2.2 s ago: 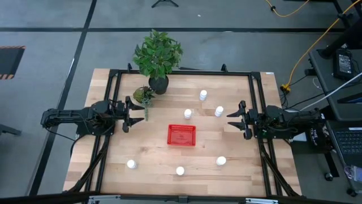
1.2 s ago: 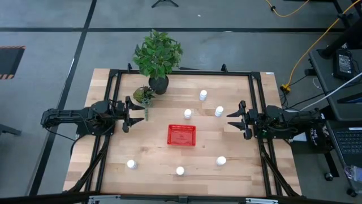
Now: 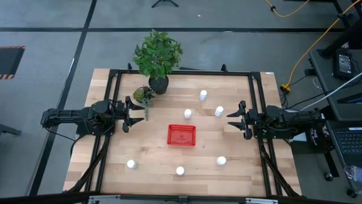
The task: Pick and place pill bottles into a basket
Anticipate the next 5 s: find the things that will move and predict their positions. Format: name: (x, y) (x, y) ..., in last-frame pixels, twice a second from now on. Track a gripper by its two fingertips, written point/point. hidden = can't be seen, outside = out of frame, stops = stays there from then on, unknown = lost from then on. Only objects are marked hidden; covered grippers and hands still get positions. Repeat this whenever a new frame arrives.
robot's left gripper: (145, 109)/(144, 118) (145, 109)/(144, 118) (145, 109)/(144, 118) (144, 107)/(145, 117) (138, 93)/(142, 103) (122, 77)/(129, 84) (134, 76)/(141, 86) (139, 83)/(144, 93) stops
robot's right gripper: (228, 123)/(227, 117) (228, 123)/(227, 117) (228, 123)/(227, 117) (228, 123)/(227, 117) (237, 110)/(237, 104) (243, 96)/(244, 90) (231, 91)/(232, 85) (224, 86)/(225, 80) (216, 90)/(217, 84) (209, 94)/(210, 87) (204, 96)/(206, 90)

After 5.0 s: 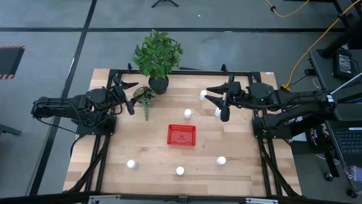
robot's right gripper: (204, 96)/(206, 90) (202, 97)/(204, 90) (204, 102)/(206, 95) (204, 100)/(205, 93) (203, 97)/(205, 90) (203, 97)/(205, 90) (203, 98)/(205, 91) (203, 98)/(205, 91) (203, 96)/(205, 89) (208, 98)/(210, 92) (218, 105)/(222, 94)

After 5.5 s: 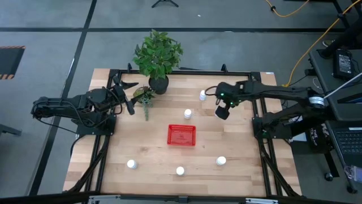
white pill bottle: (219, 111) (219, 111) (219, 111) (219, 111) (210, 119) (200, 127) (191, 134) (186, 135) hidden hidden hidden
robot's right gripper: (218, 111)/(225, 101) (216, 112)/(224, 104) (215, 115)/(222, 107) (216, 115)/(222, 109) (215, 113)/(218, 110) (202, 115)/(204, 110) (193, 138)/(195, 132) (190, 134)/(192, 129) (193, 133)/(195, 128) stops

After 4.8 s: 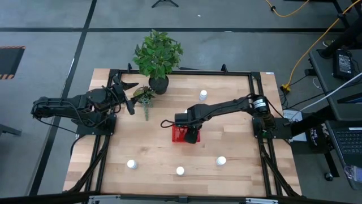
robot's right gripper: (193, 132)/(194, 127) (193, 134)/(196, 125) (183, 123)/(187, 114) (182, 112)/(188, 103) (184, 117)/(191, 109) (185, 118)/(191, 109) (185, 117)/(189, 111) (184, 113)/(187, 108) (182, 125)/(184, 119) (185, 130)/(187, 125) (186, 130)/(188, 125)

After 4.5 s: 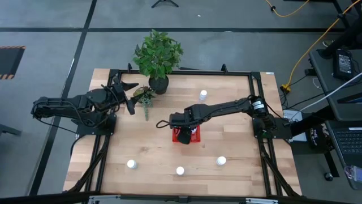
robot's right gripper: (185, 130)/(187, 125) (186, 130)/(188, 125) (187, 131)/(190, 123) (187, 131)/(190, 123) (190, 114)/(194, 105) (201, 90)/(208, 80) (200, 97)/(207, 87) (202, 97)/(208, 87) (199, 98)/(205, 90) (201, 98)/(204, 92) (200, 99)/(203, 96)

